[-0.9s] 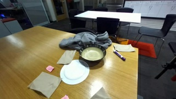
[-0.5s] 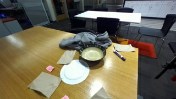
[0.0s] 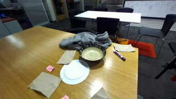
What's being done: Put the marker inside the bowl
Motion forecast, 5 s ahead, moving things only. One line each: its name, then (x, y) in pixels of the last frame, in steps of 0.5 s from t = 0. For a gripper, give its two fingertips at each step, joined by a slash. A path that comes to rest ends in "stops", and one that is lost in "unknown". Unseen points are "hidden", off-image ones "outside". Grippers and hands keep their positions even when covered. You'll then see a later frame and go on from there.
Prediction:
gripper: outside outside outside outside (143, 14)/(129, 13) (137, 26)/(124, 25) (133, 35)/(121, 35) (128, 44)/(117, 45) (127, 47)/(116, 47) (129, 46)/(118, 46) (127, 47)/(116, 48)

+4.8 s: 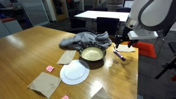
purple marker: (119, 55) (119, 55) (119, 55) (119, 55) (118, 54) (116, 46) (112, 38) (108, 34) (103, 40) (98, 44) (96, 49)
gripper: (128, 46)/(117, 47) (125, 49)/(115, 50) (124, 51)/(114, 53) (121, 54)/(116, 55) (118, 53)/(116, 54) (117, 44)/(115, 44) (111, 36)/(109, 36) (108, 34)/(106, 35) (102, 40)/(100, 41) (98, 44)/(96, 45) (95, 46)/(92, 49)

